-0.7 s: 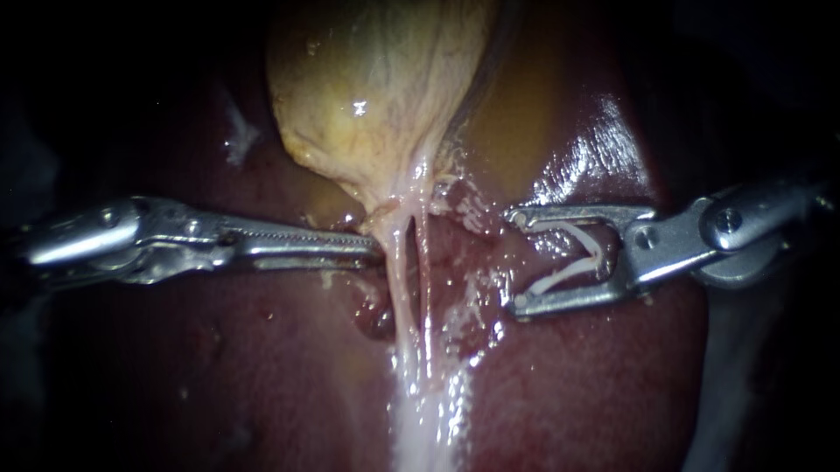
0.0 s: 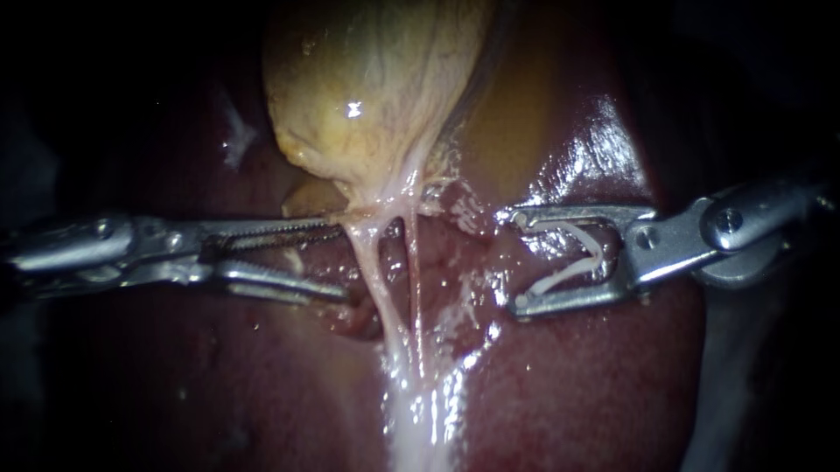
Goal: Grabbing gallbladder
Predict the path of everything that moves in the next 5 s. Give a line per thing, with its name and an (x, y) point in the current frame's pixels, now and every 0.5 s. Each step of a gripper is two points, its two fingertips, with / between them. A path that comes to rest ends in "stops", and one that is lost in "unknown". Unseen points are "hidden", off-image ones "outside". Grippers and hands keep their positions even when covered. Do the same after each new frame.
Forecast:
left gripper: (360, 223)/(354, 296) (355, 220)/(351, 299) (351, 217)/(347, 302) (346, 214)/(344, 305) (365, 196)/(370, 279) (382, 184)/(391, 257) (394, 184)/(402, 240) (401, 205)/(402, 221) (397, 201)/(397, 213) (382, 215)/(381, 228) (353, 201)/(352, 213)

